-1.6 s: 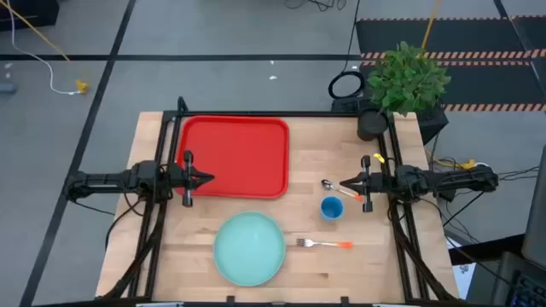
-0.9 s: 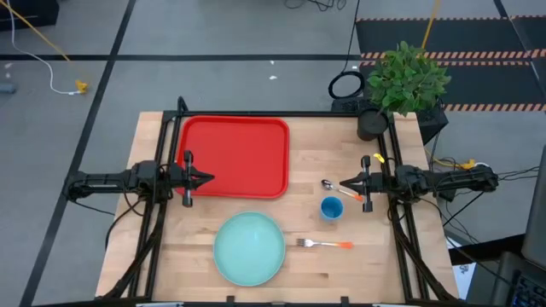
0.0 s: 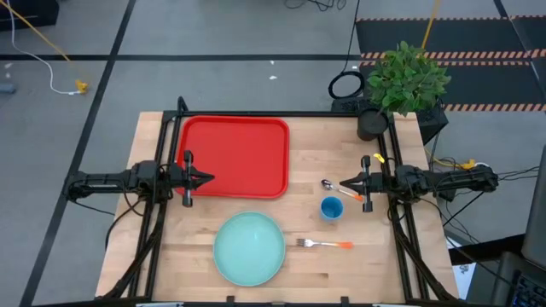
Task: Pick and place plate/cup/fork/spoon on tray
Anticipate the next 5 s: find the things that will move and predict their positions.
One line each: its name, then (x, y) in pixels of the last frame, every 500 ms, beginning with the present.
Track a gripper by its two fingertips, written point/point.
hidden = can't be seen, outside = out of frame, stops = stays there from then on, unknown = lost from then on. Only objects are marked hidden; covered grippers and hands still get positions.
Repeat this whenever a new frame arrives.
robot's left gripper: (215, 178)/(215, 179) (214, 176)/(214, 177) (214, 174)/(214, 175) (203, 171)/(203, 172) (206, 167)/(206, 169) (236, 190)/(236, 191) (248, 195)/(248, 196) (250, 193)/(250, 194) (250, 192)/(250, 193) (251, 186)/(251, 188) (251, 186)/(251, 187)
robot's right gripper: (339, 185)/(339, 185) (339, 185)/(339, 185) (339, 185)/(339, 185) (339, 185)/(339, 185) (339, 185)/(339, 185) (340, 183)/(340, 183) (347, 177)/(347, 177) (334, 178)/(334, 178) (334, 201)/(334, 201) (333, 215)/(333, 212) (334, 222)/(332, 213)

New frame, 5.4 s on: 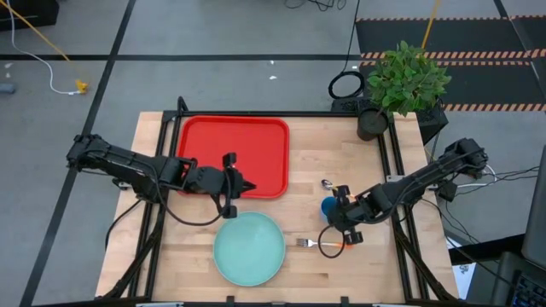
blue plastic cup: (331, 209) (321, 212) (307, 212) (302, 216) (300, 223) (301, 229) (302, 231) (302, 221) (301, 211) (304, 210) (302, 206)
fork with orange handle: (324, 244) (324, 244) (324, 244) (324, 244) (324, 244) (324, 244) (323, 244) (318, 244) (313, 244) stops
robot's left gripper: (256, 186)/(256, 187) (266, 189)/(266, 190) (285, 208)/(285, 209) (302, 220)/(299, 232) (297, 222)/(292, 233) (293, 225)/(288, 232) (286, 214)/(282, 219) (295, 218)/(291, 222) (297, 215)/(293, 219) (296, 217)/(294, 220) (297, 217)/(297, 217)
robot's right gripper: (333, 219)/(333, 218) (325, 222)/(325, 221) (314, 223)/(314, 223) (308, 224)/(308, 224) (307, 231)/(307, 231) (311, 238)/(311, 238) (311, 231)/(311, 231) (308, 219)/(308, 219) (307, 217)/(307, 217) (308, 224)/(308, 224) (302, 231)/(299, 228)

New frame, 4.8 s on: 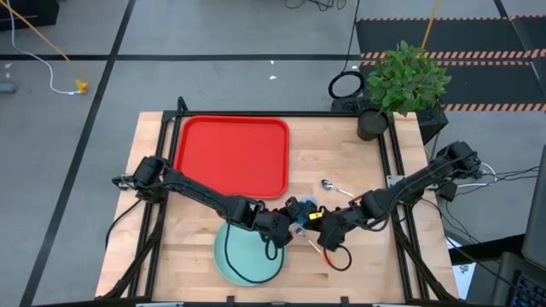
blue plastic cup: (305, 210) (296, 200) (278, 186) (249, 166) (235, 152) hidden hidden (191, 119) stops
robot's left gripper: (297, 218)/(296, 218) (296, 214)/(295, 214) (280, 195)/(279, 195) (248, 177)/(248, 177) (228, 144)/(228, 145) (204, 122)/(204, 123) (201, 118)/(201, 118) (201, 120)/(202, 121) stops
robot's right gripper: (304, 227)/(302, 226) (300, 229)/(296, 223) (309, 226)/(307, 218) (317, 211)/(317, 203) (319, 210)/(320, 202) (320, 210)/(320, 202) (320, 209)/(320, 201) (320, 209)/(320, 201) (320, 210)/(320, 202) (320, 209)/(320, 202) (314, 216)/(314, 208)

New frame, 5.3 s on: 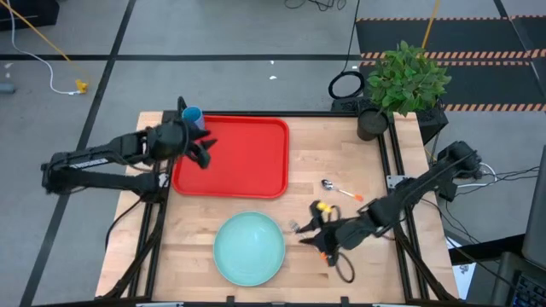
teal round plate: (249, 248) (249, 248) (249, 248) (249, 248) (249, 248) (248, 240) (244, 206) (232, 168) (229, 157) stops
robot's left gripper: (212, 133)/(217, 140) (237, 150)/(241, 160) (242, 151)/(246, 161) (243, 151)/(246, 161) (243, 151)/(246, 161) (243, 151)/(246, 161) (237, 157)/(240, 167) (217, 149)/(222, 160) (214, 142)/(220, 152) stops
robot's right gripper: (298, 241)/(296, 234) (281, 260)/(277, 254) (282, 264)/(278, 258) (282, 262)/(280, 259) (279, 266)/(279, 265) (273, 270)/(273, 270) (262, 241)/(262, 241) (239, 197)/(239, 197) (222, 183)/(222, 183) (228, 179)/(228, 179) (229, 179)/(229, 178)

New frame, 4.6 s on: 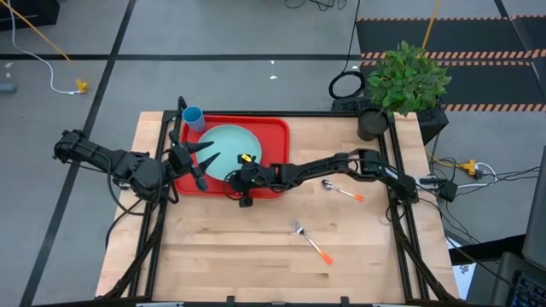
robot's left gripper: (215, 142)/(220, 152) (216, 144)/(222, 154) (216, 144)/(222, 154) (216, 144)/(222, 154) (219, 148)/(224, 158) (230, 155)/(235, 166) (236, 162)/(241, 172) (252, 177)/(256, 186) (261, 204)/(265, 214) (276, 227)/(282, 237) (303, 241)/(310, 250)
robot's right gripper: (228, 179)/(228, 179) (229, 178)/(229, 178) (229, 181)/(229, 180) (229, 183)/(229, 176) (258, 203)/(257, 196) (265, 221)/(263, 213) (262, 218)/(261, 210) (278, 214)/(278, 205) (299, 232)/(299, 223) (321, 248)/(322, 238) (341, 250)/(341, 242)

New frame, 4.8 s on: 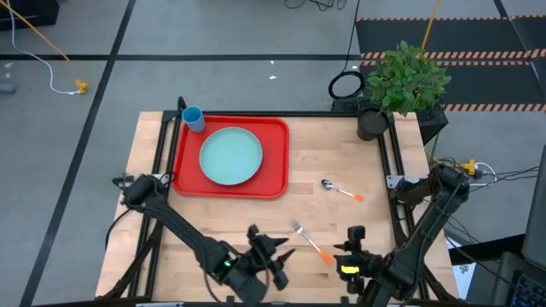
robot's left gripper: (289, 238)/(296, 248) (312, 243)/(319, 252) (313, 245)/(317, 251) (313, 245)/(317, 250) (313, 243)/(317, 248) (313, 242)/(317, 248) (313, 243)/(317, 248) (313, 245)/(316, 251) stops
robot's right gripper: (335, 253)/(336, 244) (339, 252)/(340, 244) (319, 257)/(319, 249) (316, 248)/(317, 240) (312, 246)/(314, 239) (313, 241)/(313, 239) (314, 239)/(314, 238) (314, 239)/(314, 239) (313, 241)/(313, 241) (314, 246)/(314, 244) (317, 246)/(317, 242)

